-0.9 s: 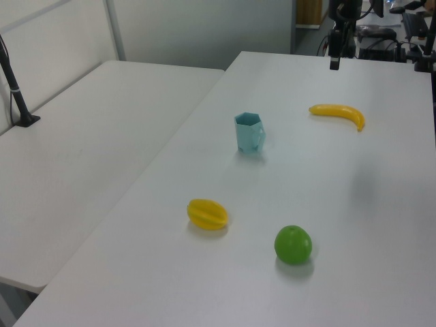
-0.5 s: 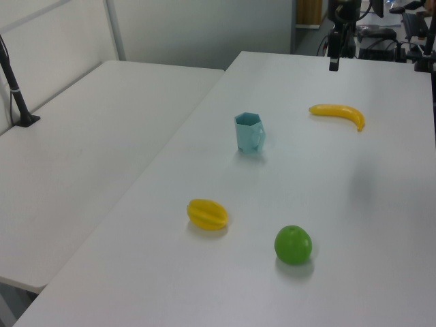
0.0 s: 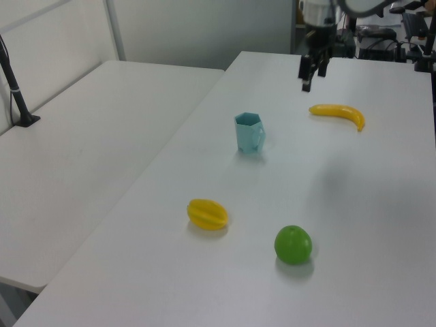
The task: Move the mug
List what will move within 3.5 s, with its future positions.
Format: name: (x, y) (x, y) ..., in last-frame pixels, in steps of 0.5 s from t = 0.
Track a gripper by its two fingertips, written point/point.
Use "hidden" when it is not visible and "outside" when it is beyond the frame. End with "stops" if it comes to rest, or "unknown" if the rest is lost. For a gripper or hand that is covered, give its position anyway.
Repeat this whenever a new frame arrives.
light blue hexagonal mug: (249, 132) (249, 132) (249, 132) (243, 133) (260, 128) (283, 131) (308, 146) (311, 146)
robot gripper: (306, 91)/(322, 76) (273, 128)/(294, 114) (252, 148)/(270, 137) (252, 146)/(259, 143) (272, 139)/(278, 135) (297, 141)/(302, 135) (322, 154)/(325, 144) (328, 147)/(328, 131)

